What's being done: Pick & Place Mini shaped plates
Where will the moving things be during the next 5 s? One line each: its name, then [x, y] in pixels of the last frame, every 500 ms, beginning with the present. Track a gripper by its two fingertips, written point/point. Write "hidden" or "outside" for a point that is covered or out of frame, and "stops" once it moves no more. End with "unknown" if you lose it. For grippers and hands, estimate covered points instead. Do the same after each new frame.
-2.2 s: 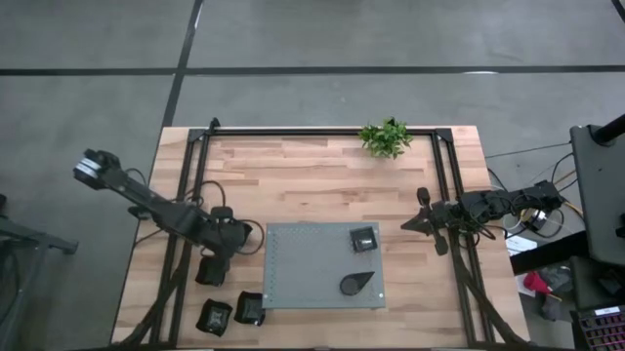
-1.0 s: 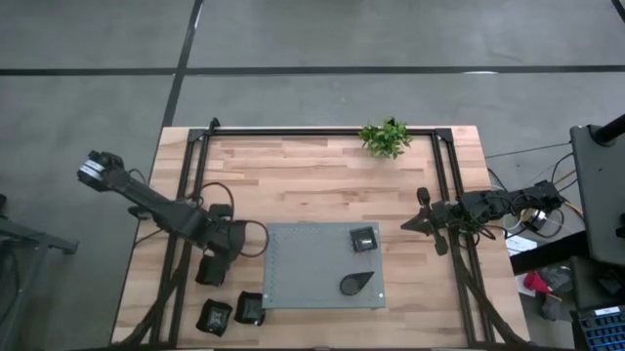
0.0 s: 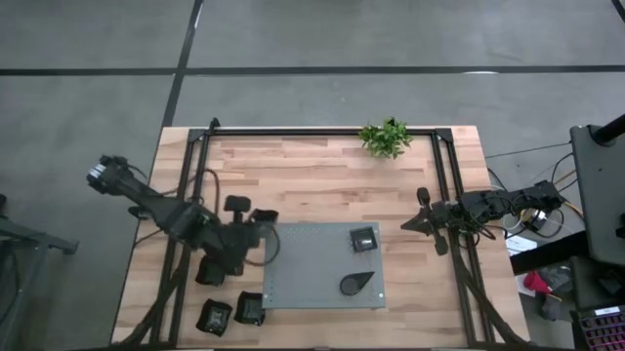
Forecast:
black square mini plate: [261, 224] [277, 237] [293, 250] [296, 253] stops
robot's left gripper: [261, 236]/[261, 236] [284, 254]/[284, 254] [288, 264]/[288, 264] [294, 269]/[294, 269] [293, 268]/[293, 268] [292, 267]/[292, 267] [293, 265]/[292, 270] [279, 271]/[278, 279] [255, 299]/[255, 307] [252, 320]/[251, 328] [252, 326]/[253, 333]

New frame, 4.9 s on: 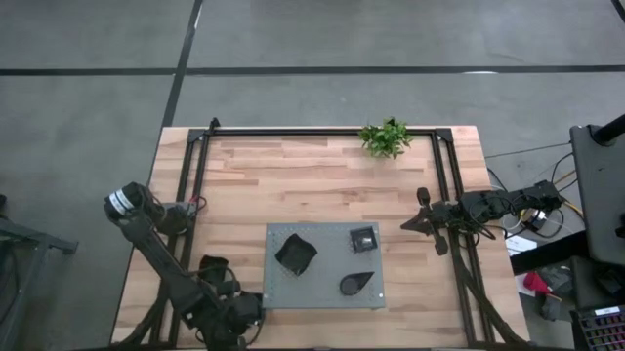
black square mini plate: [250, 308] [250, 308] [249, 309] [249, 310] [246, 312] [238, 306] [229, 284] [235, 261] [262, 240] [281, 246] [298, 252]
robot's left gripper: [251, 324]/[252, 331] [253, 331]/[253, 338] [252, 327]/[251, 335] [252, 327]/[251, 334] [248, 333]/[248, 334] [238, 325]/[238, 325] [229, 308]/[229, 308] [235, 278]/[235, 278] [258, 257]/[258, 257] [283, 258]/[283, 258] [288, 266]/[288, 266]

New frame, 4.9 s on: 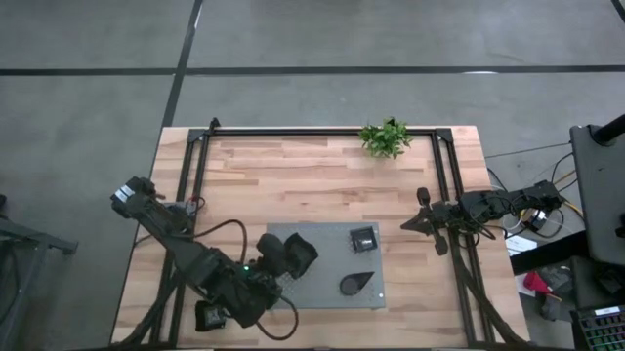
robot's left gripper: [288, 267]/[288, 267] [292, 266]/[292, 266] [290, 267]/[290, 267] [290, 264]/[290, 264] [291, 264]/[290, 271] [270, 272]/[270, 280] [241, 281]/[241, 288] [219, 283]/[219, 289] [218, 289]/[218, 295] [215, 287]/[216, 293] [215, 289]/[215, 290]

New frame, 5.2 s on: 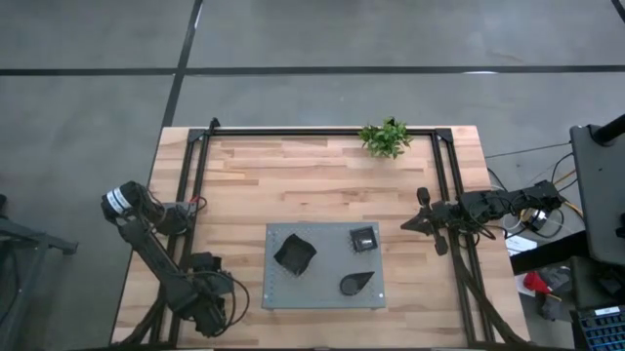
black square mini plate: [206, 270] [221, 260] [235, 249] [251, 237] [282, 243] [291, 245] [293, 249] [294, 252] stops
robot's left gripper: [214, 289]/[214, 289] [214, 281]/[214, 281] [232, 267]/[232, 267] [249, 254]/[249, 254] [274, 259]/[274, 259] [284, 261]/[284, 261] [284, 263]/[284, 263] [285, 262]/[285, 262] [286, 258]/[285, 265] [274, 287]/[272, 295] [243, 317]/[242, 324]

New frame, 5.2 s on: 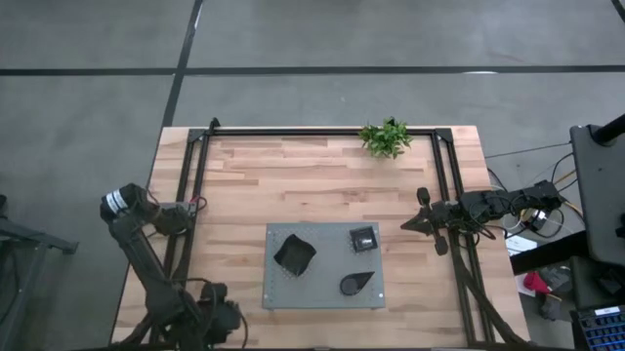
black square mini plate: hidden [211, 316] [211, 316] [211, 316] [210, 315] [208, 313] [203, 308] [194, 298] [210, 284] [247, 257] [278, 249]
robot's left gripper: [234, 328]/[233, 335] [221, 338]/[221, 344] [218, 333]/[218, 339] [216, 335]/[217, 341] [215, 334]/[215, 340] [215, 336]/[215, 342] [215, 332]/[215, 338] [210, 330]/[210, 330] [214, 302]/[214, 302] [246, 276]/[246, 276] [277, 261]/[277, 261]

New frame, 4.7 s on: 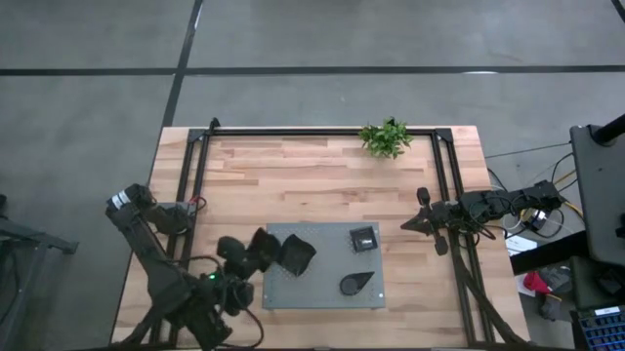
black square mini plate: [263, 248] [289, 249] [294, 253] stops
robot's left gripper: [259, 266]/[259, 266] [284, 267]/[284, 267] [290, 265]/[290, 265] [290, 268]/[290, 268] [288, 266]/[288, 266] [290, 262]/[288, 269] [284, 264]/[284, 266] [267, 266]/[267, 266] [247, 239]/[247, 239] [238, 229]/[238, 229] [234, 227]/[234, 227]

